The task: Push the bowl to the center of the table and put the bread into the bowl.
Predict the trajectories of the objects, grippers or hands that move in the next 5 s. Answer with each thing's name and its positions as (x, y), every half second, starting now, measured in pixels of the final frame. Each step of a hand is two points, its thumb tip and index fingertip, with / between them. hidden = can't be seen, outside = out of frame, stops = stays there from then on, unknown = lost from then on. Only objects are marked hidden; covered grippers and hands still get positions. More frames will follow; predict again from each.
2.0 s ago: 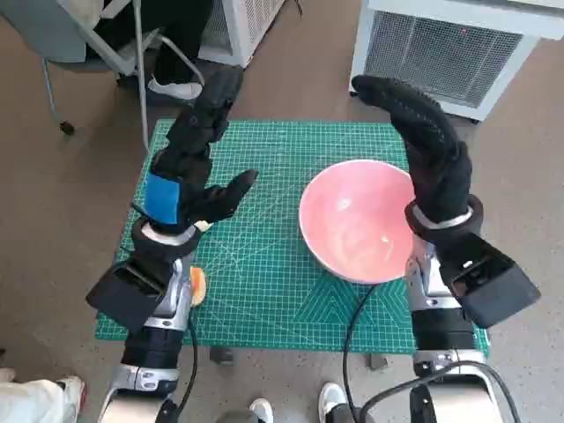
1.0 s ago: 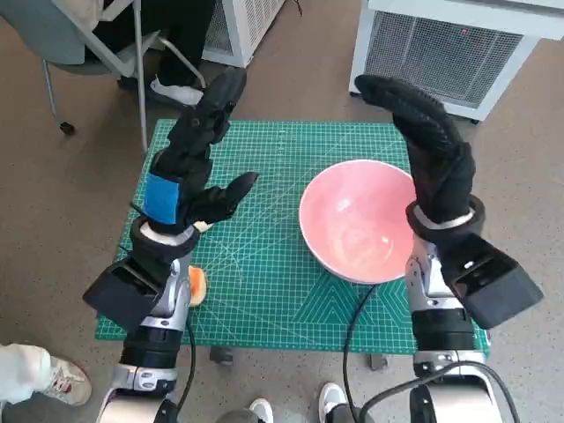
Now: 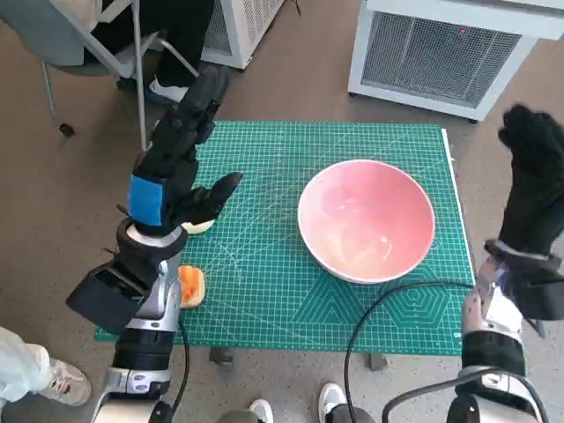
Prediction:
pink bowl: (368, 221) (368, 221) (368, 221) (355, 215) (342, 210) (331, 208) (319, 205) stops
left robot hand: (240, 175)/(224, 71) (237, 175)/(220, 72) (232, 174)/(215, 68) (224, 176)/(205, 70) (216, 180)/(195, 74) (208, 190)/(185, 85) (199, 199)/(175, 96) (174, 245)/(167, 152) (154, 291)/(179, 212) (166, 310)/(195, 239) (170, 309)/(199, 250)
right robot hand: (562, 181)/(504, 132) (553, 185)/(485, 172) (513, 188)/(448, 192) (486, 172)/(422, 175) (463, 156)/(400, 159) (452, 142)/(389, 148) (441, 129)/(378, 137) (484, 96)/(406, 75) (492, 96)/(391, 41) (487, 117)/(374, 52) (488, 119)/(373, 54)

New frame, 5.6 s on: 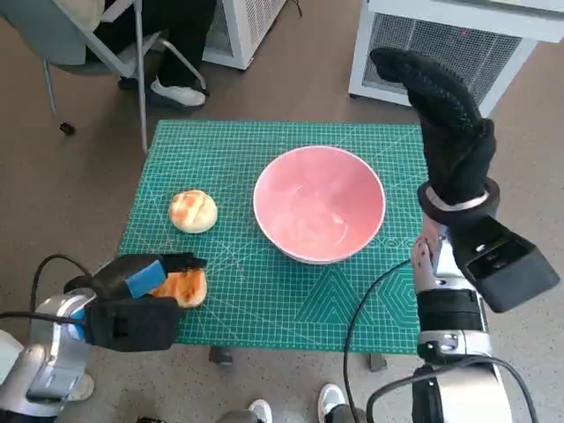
long ridged bread roll: (168, 286) (167, 287) (172, 240) (234, 178) (299, 158) (309, 179) (327, 201) (324, 201) (301, 206) (330, 204) (331, 205)
left robot hand: (174, 308)/(204, 263) (178, 309)/(201, 269) (186, 266)/(207, 222) (244, 207)/(271, 158) (306, 185)/(338, 144) (307, 198)/(345, 165) (303, 197)/(347, 149) (260, 185)/(297, 120) (194, 176)/(217, 107) (177, 193)/(192, 130) (181, 211)/(195, 155)
right robot hand: (489, 122)/(372, 56) (489, 121)/(373, 55) (489, 121)/(373, 55) (492, 120)/(376, 55) (499, 122)/(382, 57) (507, 131)/(386, 61) (507, 132)/(386, 62) (504, 132)/(385, 62) (499, 132)/(382, 65) (492, 131)/(378, 67) (491, 130)/(377, 66)

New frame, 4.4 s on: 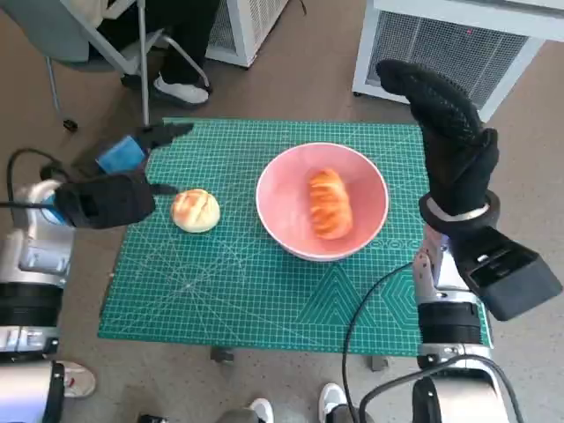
round bread bun: (194, 211) (194, 211) (195, 211) (197, 210) (197, 205) (204, 188) (240, 117) (296, 156) (302, 194) (291, 219) (292, 219)
left robot hand: (176, 190)/(192, 126) (180, 210)/(193, 153) (189, 217)/(205, 169) (196, 221)/(215, 181) (196, 218)/(217, 182) (203, 203)/(226, 168) (236, 142)/(264, 98) (289, 178)/(324, 138) (299, 202)/(339, 155) (301, 199)/(341, 124) (308, 162)/(311, 49)
right robot hand: (493, 131)/(378, 67) (491, 130)/(377, 66) (494, 131)/(379, 66) (498, 132)/(381, 65) (501, 136)/(382, 66) (504, 138)/(382, 66) (505, 137)/(382, 65) (503, 138)/(381, 67) (507, 141)/(384, 68) (511, 137)/(388, 65) (516, 127)/(389, 56)

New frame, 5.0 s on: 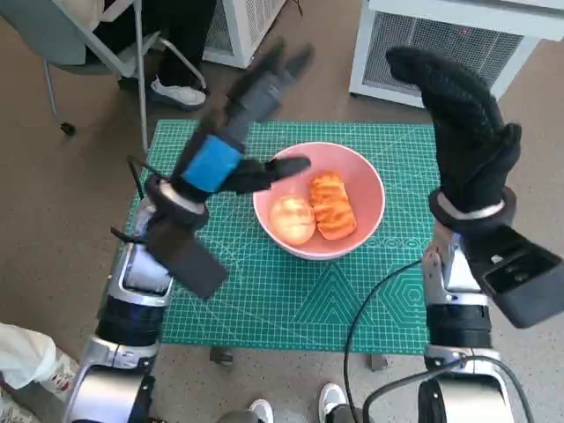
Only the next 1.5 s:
left robot hand: (308, 162)/(311, 49) (292, 142)/(258, 8) (285, 143)/(260, 15) (285, 145)/(265, 16)
right robot hand: (516, 127)/(389, 56) (522, 112)/(386, 37) (518, 109)/(381, 33) (516, 109)/(379, 34)

